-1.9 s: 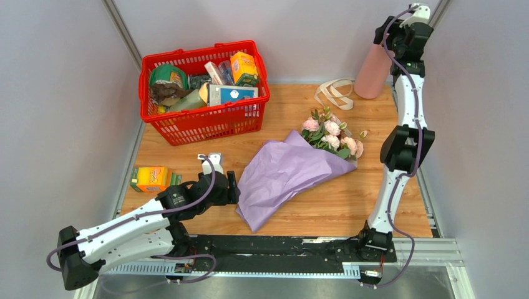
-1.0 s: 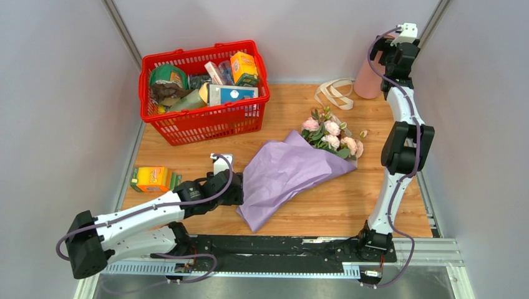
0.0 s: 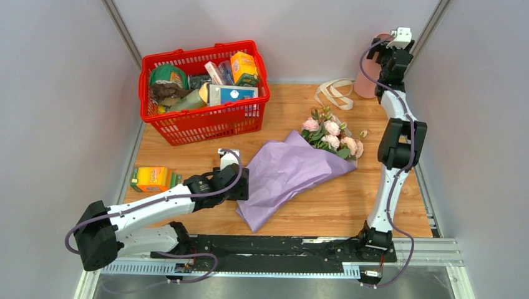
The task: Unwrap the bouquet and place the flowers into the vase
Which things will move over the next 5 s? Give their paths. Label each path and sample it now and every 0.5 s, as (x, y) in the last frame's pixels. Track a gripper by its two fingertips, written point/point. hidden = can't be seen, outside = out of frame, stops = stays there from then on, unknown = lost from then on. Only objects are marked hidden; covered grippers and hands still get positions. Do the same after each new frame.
pink vase: (373, 67) (373, 68) (374, 68) (375, 68) (377, 69) (379, 70) (381, 73) (384, 76) stops
robot's left gripper: (229, 189)/(246, 190) (230, 187)/(247, 187) (230, 187)/(247, 188) (230, 187)/(247, 188) (230, 188)/(247, 188) (230, 187)/(247, 188) (228, 189)/(244, 189) (227, 189)/(244, 189) (227, 189)/(243, 189) (231, 193)/(246, 194) (240, 209)/(249, 209)
robot's right gripper: (375, 44)/(397, 45) (375, 47)/(398, 48) (378, 47)/(401, 49) (381, 47)/(404, 49) (383, 47)/(405, 50) (385, 51)/(408, 53) (388, 54)/(411, 58) (388, 55)/(412, 58) (398, 35)/(426, 39) (365, 68)/(388, 76) (333, 149)/(348, 160)

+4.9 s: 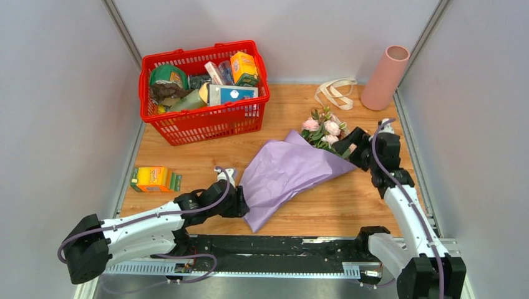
purple and pink wrapping paper: (289, 176) (292, 177) (304, 169) (303, 168) (300, 168) (299, 164) (311, 160) (319, 160) (323, 162) (330, 167) (327, 166)
pale pink rose stem: (308, 157) (310, 156) (315, 146) (316, 146) (316, 146) (314, 141) (316, 137) stops
peach rose stem: (322, 165) (324, 163) (328, 152) (329, 152) (329, 152) (327, 146) (330, 141) stops
pink rose stem: (298, 153) (300, 153) (307, 146) (308, 145) (308, 145) (307, 140) (311, 135) stops
brown rose stem: (311, 159) (313, 159) (320, 151) (320, 150) (320, 150) (319, 146) (323, 141) stops
robot's left gripper: (239, 208)/(248, 209) (252, 208)/(261, 208) (265, 196)/(274, 196) (258, 178)/(272, 178) (254, 180)/(268, 181) (264, 179)/(266, 179) (279, 169)/(281, 169) (309, 190)/(314, 192) (318, 201)/(326, 206) (318, 213)/(327, 220) (289, 189)/(300, 194)
robot's right gripper: (333, 144)/(349, 154) (329, 156)/(342, 168) (327, 129)/(342, 139) (334, 124)/(352, 135) (329, 153)/(344, 165) (324, 143)/(337, 154) (328, 130)/(346, 141) (344, 119)/(364, 127) (342, 119)/(361, 127) (335, 133)/(350, 142) (334, 159)/(348, 174)

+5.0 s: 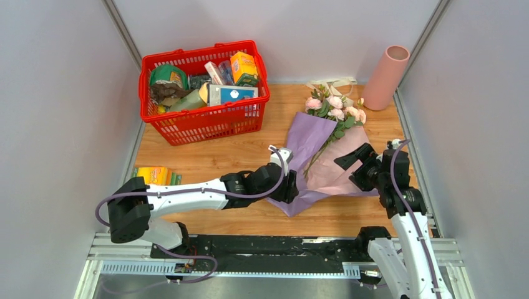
purple and pink wrapping paper: (326, 166) (332, 173) (331, 176) (326, 177) (322, 175) (317, 173) (317, 173) (317, 174) (314, 178) stops
robot's left gripper: (286, 187)/(298, 192) (270, 183)/(282, 188) (269, 182)/(283, 189) (249, 174)/(261, 176) (237, 184)/(249, 184) (227, 174)/(241, 173) (250, 175)/(262, 177) (262, 179)/(273, 182) (262, 198)/(271, 201) (248, 213)/(258, 215) (267, 166)/(278, 167)
robot's right gripper: (336, 160)/(349, 176) (362, 145)/(379, 163) (330, 155)/(345, 164) (315, 171)/(329, 177) (300, 181)/(313, 183) (281, 200)/(291, 195) (284, 221)/(289, 213) (283, 227)/(289, 220) (282, 222)/(289, 219) (288, 208)/(293, 208) (297, 218)/(301, 218)

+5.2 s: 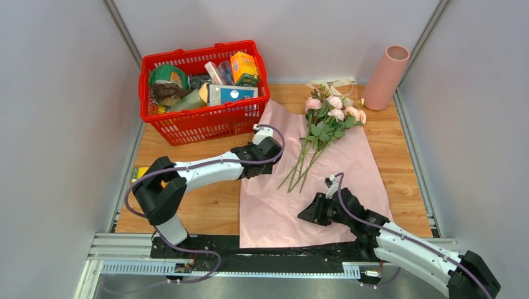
pale pink rose stem: (317, 136) (317, 136) (317, 136) (317, 136) (317, 136) (317, 136) (321, 131) (325, 125) (334, 116) (375, 76) (415, 36)
robot's left gripper: (256, 164)/(266, 165) (253, 173)/(264, 175) (256, 171)/(266, 174) (224, 176)/(238, 182) (215, 175)/(230, 180) (217, 177)/(232, 182) (215, 176)/(230, 181) (214, 176)/(229, 181) (220, 176)/(236, 184) (223, 176)/(239, 186) (214, 173)/(231, 182)
robot's right gripper: (298, 217)/(302, 218) (296, 201)/(301, 202) (303, 153)/(315, 158) (316, 141)/(324, 146) (308, 142)/(313, 146) (309, 142)/(313, 145) (311, 142)/(312, 143) (315, 143)/(315, 144) (322, 134)/(322, 134) (344, 93)/(345, 93) (392, 40)/(392, 40)

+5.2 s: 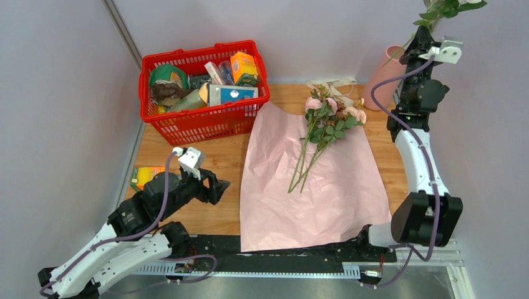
pale pink rose stem: (436, 17) (427, 15) (419, 14) (411, 12) (409, 23) (407, 35) (405, 41) stops
robot's left gripper: (212, 172)/(229, 181) (209, 171)/(226, 180) (207, 170)/(225, 179) (207, 170)/(225, 179) (207, 170)/(224, 179) (207, 170)/(224, 179) (207, 170)/(224, 179) (207, 170)/(224, 179) (204, 170)/(222, 177) (196, 172)/(213, 176) (200, 173)/(218, 178)
robot's right gripper: (422, 26)/(422, 27) (427, 2)/(427, 2) (408, 15)/(408, 15) (413, 2)/(413, 2) (424, 5)/(425, 6) (406, 38)/(408, 39) (400, 48)/(410, 52) (375, 95)/(382, 101) (341, 137)/(345, 142) (329, 141)/(333, 145) (328, 141)/(330, 143)

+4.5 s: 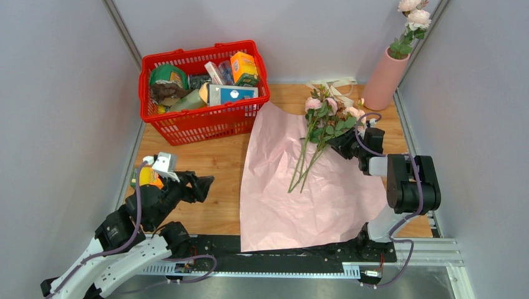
peach rose stem: (332, 140) (332, 140) (346, 119) (360, 97) (375, 75) (391, 52) (407, 28) (417, 19) (415, 40) (413, 58) (412, 58)
robot's left gripper: (195, 172)/(213, 176) (201, 173)/(219, 178) (203, 174)/(221, 179) (204, 174)/(222, 179) (204, 174)/(222, 179) (207, 175)/(224, 181) stops
robot's right gripper: (328, 140)/(332, 144) (328, 140)/(330, 143) (329, 138)/(330, 139) (341, 123)/(342, 123) (365, 81)/(366, 81) (415, 35)/(417, 35) (429, 4)/(431, 4) (421, 0)/(423, 0) (405, 33)/(408, 33) (386, 60)/(406, 67) (362, 94)/(380, 105)

